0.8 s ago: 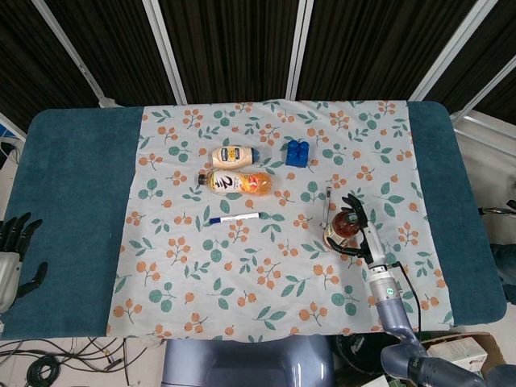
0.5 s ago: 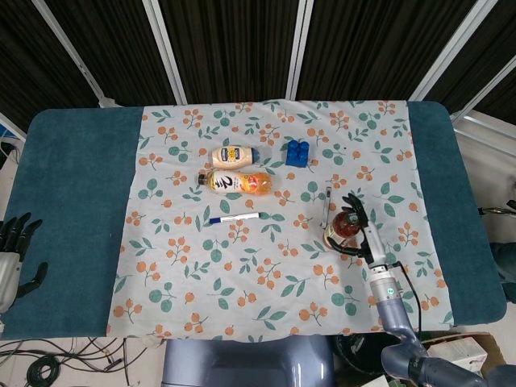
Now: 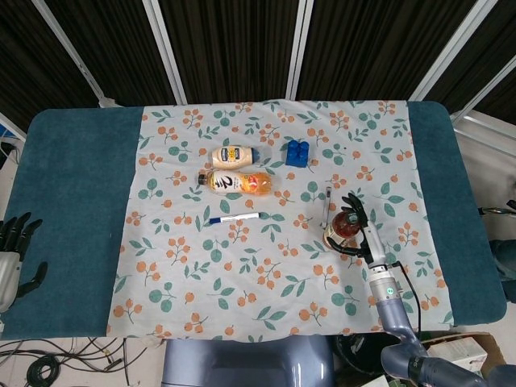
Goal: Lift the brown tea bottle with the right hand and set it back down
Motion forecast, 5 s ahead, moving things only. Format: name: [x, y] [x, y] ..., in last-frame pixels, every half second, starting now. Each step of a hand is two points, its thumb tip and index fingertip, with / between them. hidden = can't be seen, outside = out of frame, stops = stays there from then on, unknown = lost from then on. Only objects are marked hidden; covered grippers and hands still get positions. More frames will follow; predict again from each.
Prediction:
brown tea bottle: [342, 229] [342, 229] [340, 231] [343, 214] [368, 192] [371, 194] [378, 203] [379, 206] [347, 199] [388, 193] [368, 211]
right robot hand: [328, 237]/[349, 193] [329, 237]/[346, 198] [330, 235]/[334, 215] [335, 217]/[335, 196] [371, 191]/[360, 169] [368, 196]/[359, 174] [365, 217]/[360, 189] [365, 224]/[360, 193] [336, 204]/[332, 184] [394, 197]/[377, 165] [360, 220]/[355, 195]

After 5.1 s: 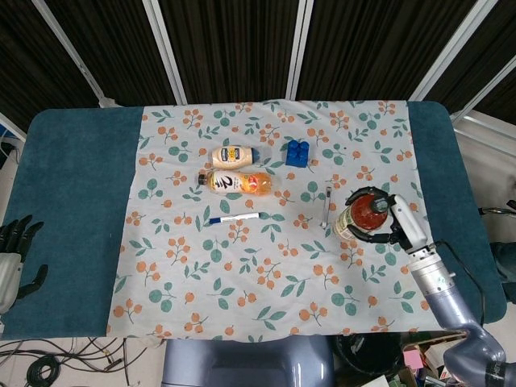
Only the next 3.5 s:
brown tea bottle: [361, 216] [357, 216] [350, 218] [343, 222] [339, 225] [343, 229] stops
right robot hand: [348, 226]/[347, 203] [341, 226]/[344, 203] [335, 224]/[339, 203] [329, 227]/[334, 206] [323, 234]/[328, 198] [333, 231]/[347, 182] [390, 234]/[410, 175] [443, 268]/[455, 217]

